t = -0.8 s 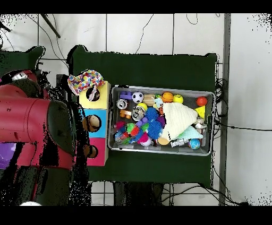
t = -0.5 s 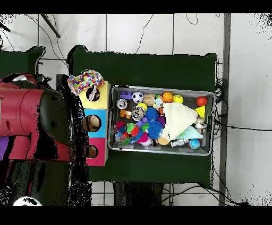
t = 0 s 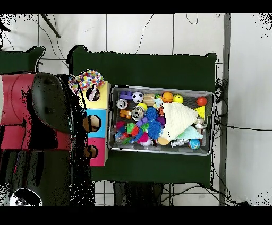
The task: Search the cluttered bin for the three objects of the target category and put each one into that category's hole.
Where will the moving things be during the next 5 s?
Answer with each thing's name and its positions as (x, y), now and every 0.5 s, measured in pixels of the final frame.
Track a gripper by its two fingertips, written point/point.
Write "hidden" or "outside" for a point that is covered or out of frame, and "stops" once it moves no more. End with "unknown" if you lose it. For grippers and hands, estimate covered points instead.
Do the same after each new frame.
gripper: (50, 84)/(58, 95) (39, 73)/(48, 83) (32, 66)/(42, 75) (35, 65)/(44, 73) (39, 65)/(48, 73) (40, 61)/(49, 68) (56, 55)/(64, 62) (71, 52)/(79, 59) (74, 61)/(81, 67) (73, 63)/(80, 69) (73, 63)/(80, 69)

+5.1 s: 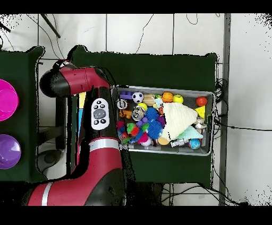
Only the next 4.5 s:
gripper: (73, 63)/(80, 69) (73, 63)/(80, 69) (73, 63)/(80, 69) (73, 63)/(80, 69) (73, 61)/(80, 67) (69, 59)/(77, 65) (69, 58)/(77, 65) (73, 57)/(80, 64) (81, 53)/(88, 61) (92, 41)/(100, 48)

